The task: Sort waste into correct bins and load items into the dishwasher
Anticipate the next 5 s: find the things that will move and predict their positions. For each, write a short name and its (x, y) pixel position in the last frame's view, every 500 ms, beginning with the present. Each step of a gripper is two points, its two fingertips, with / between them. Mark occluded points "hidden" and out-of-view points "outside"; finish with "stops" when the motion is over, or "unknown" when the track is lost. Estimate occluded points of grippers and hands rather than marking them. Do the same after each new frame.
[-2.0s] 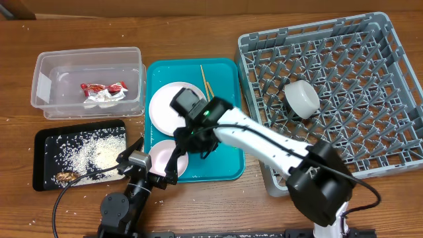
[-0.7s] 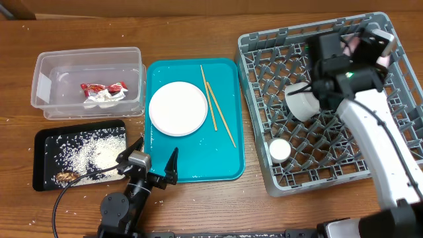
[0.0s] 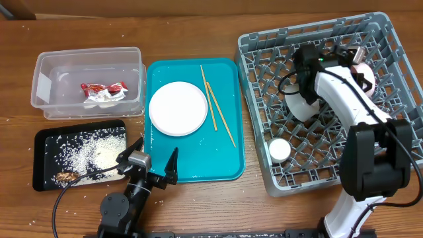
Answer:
small pink bowl: (359, 79) (350, 84) (341, 88) (334, 91) stops
pale pink plate: (178, 108) (178, 108) (178, 108) (171, 122) (239, 51) (279, 38) (280, 53) (279, 56) stops
wooden chopstick: (221, 114) (221, 114) (221, 114) (221, 114) (221, 114) (221, 114) (221, 114) (223, 116) (231, 114) (257, 99) hidden
robot's right gripper: (369, 87)/(369, 87) (289, 96)/(304, 97) (195, 115)/(210, 117) (201, 128)/(202, 129) (267, 69)/(267, 69) (318, 54)/(318, 55) (246, 84)/(263, 79) (217, 116)/(228, 112) (228, 119)/(228, 119) (262, 83)/(263, 83) (201, 96)/(220, 89)

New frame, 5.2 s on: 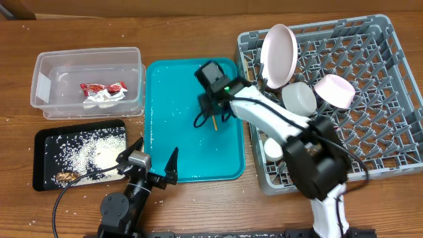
wooden chopstick: (208, 97) (231, 61) hidden hidden hidden hidden hidden hidden hidden hidden hidden
robot's right gripper: (206, 106)/(222, 102) (223, 104)/(224, 104) (256, 95)/(263, 94) (216, 107)/(253, 89) (283, 132)/(327, 114) (311, 129)/(347, 129) (302, 134)/(334, 132) stops

